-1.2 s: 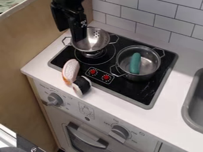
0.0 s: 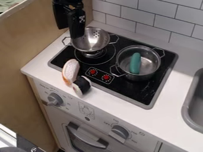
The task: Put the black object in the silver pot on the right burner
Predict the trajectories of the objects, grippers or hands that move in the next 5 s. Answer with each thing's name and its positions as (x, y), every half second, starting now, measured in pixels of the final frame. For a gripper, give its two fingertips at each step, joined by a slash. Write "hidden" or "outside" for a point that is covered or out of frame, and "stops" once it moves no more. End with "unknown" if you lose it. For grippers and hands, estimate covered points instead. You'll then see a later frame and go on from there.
black sushi roll: (82, 86) (82, 86) (82, 86) (82, 86) (82, 86) (82, 86) (82, 86) (82, 86) (83, 85) (87, 77) (96, 55)
black robot gripper: (62, 28)/(77, 37) (64, 43)/(80, 55) (66, 58)/(82, 72) (67, 66)/(82, 81) (68, 71)/(83, 87) (68, 73)/(84, 90) (69, 76)/(85, 93) (70, 81)/(86, 96) (74, 83)/(87, 95) (79, 75)/(90, 86) (89, 56)/(102, 64)

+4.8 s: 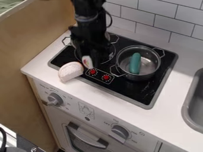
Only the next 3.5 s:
black sushi roll: (91, 58) (104, 51) (118, 44) (124, 48) (126, 61) stops
black robot gripper: (83, 58)/(96, 67) (96, 53)/(110, 59) (109, 47)/(125, 51) (115, 44)/(135, 48) (117, 43)/(144, 49) (102, 37)/(127, 45) (88, 30)/(110, 40) (73, 24)/(92, 36)

